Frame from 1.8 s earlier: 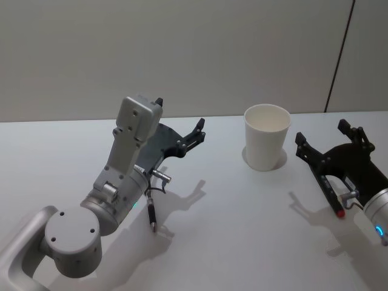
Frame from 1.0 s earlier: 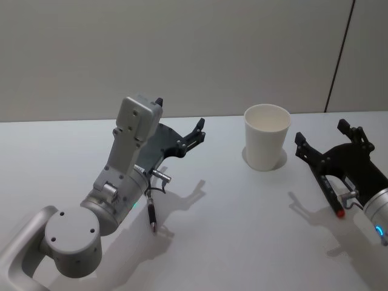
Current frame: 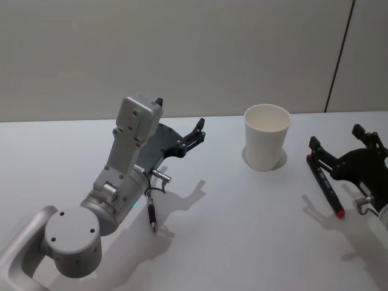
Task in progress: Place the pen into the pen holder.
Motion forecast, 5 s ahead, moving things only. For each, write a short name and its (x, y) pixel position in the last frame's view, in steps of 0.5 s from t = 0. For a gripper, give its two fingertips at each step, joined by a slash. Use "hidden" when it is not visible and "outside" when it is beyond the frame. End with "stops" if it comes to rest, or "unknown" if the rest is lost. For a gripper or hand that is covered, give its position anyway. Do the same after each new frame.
robot's right gripper: (312, 139)/(354, 126) (327, 140)/(370, 130) (342, 145)/(386, 138) (347, 152)/outside (350, 160)/outside (353, 160)/outside (349, 156)/outside (334, 155)/(376, 155) (325, 163)/(366, 162) (317, 172)/(357, 169) (310, 175)/(348, 170)

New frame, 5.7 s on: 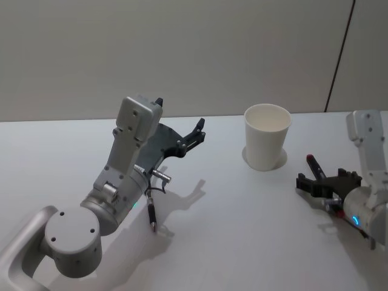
black marker with red ends: (325, 186) (325, 186) (325, 186) (325, 186) (325, 186) (325, 186) (324, 184) (322, 173) (324, 146) (324, 110) (315, 67)
robot's right gripper: (300, 175)/(338, 170) (299, 177)/(337, 172) (300, 177)/(333, 173) (302, 178)/(331, 174) (305, 177)/(331, 174) (313, 176)/(330, 174) (316, 175)/(324, 175) (314, 167)/(321, 166) (317, 143)/(324, 141) (319, 110)/(327, 108) (312, 71)/(321, 67)

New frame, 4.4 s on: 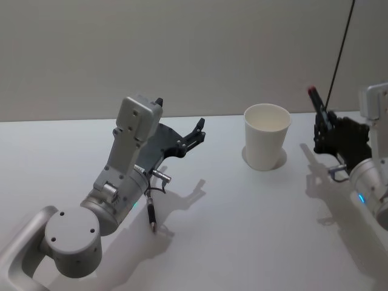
black marker with red ends: (326, 118) (317, 75) (304, 52) (287, 53) (270, 61) (268, 63) (268, 67) (264, 72) (256, 109) (278, 125) (278, 125)
robot's right gripper: (319, 117)/(327, 114) (314, 79)/(323, 75) (298, 53)/(306, 48) (282, 57)/(290, 52) (267, 64)/(274, 60) (265, 68)/(272, 63) (265, 72)/(273, 68) (262, 76)/(269, 71) (256, 77)/(270, 69) (247, 82)/(278, 65) (246, 83)/(283, 63)

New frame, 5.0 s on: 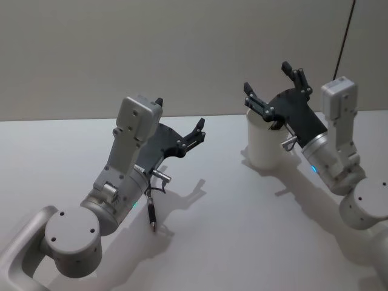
robot's left gripper: (161, 102)/(200, 122) (161, 102)/(200, 122) (161, 102)/(200, 122) (161, 102)/(200, 122) (161, 102)/(200, 122) (161, 102)/(200, 122) (162, 105)/(200, 124) (151, 112)/(190, 131) (134, 120)/(174, 138) (128, 130)/(168, 148) (127, 143)/(167, 160)
robot's right gripper: (246, 83)/(283, 63) (264, 81)/(303, 63) (278, 82)/(319, 66) (291, 102)/(332, 89) (297, 128)/(338, 115) (298, 135)/(339, 122) stops

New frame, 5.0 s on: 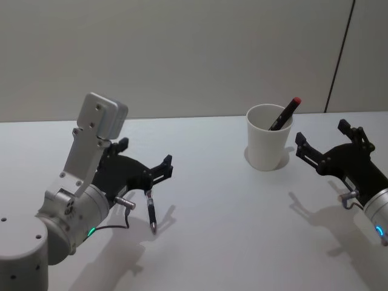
robot's left gripper: (127, 143)/(167, 160) (129, 158)/(170, 174) (135, 167)/(175, 181) (136, 175)/(176, 187) (135, 184)/(175, 194) (135, 188)/(175, 198) (134, 190)/(172, 200) (128, 192)/(167, 201) (125, 195)/(164, 202) stops

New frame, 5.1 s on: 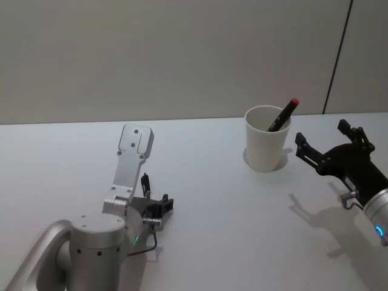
black and silver pen: (150, 202) (150, 202) (150, 202) (150, 202) (150, 202) (150, 202) (153, 201) (155, 198) (152, 192) (145, 163) (142, 136)
robot's left gripper: (125, 197)/(162, 203) (126, 196)/(161, 202) (131, 195)/(160, 202) (132, 200)/(157, 204) (133, 205)/(155, 207) (140, 205)/(158, 208) (149, 206)/(159, 208) (152, 204)/(158, 205) (148, 196)/(154, 197) (139, 168)/(145, 168) (132, 142)/(139, 142)

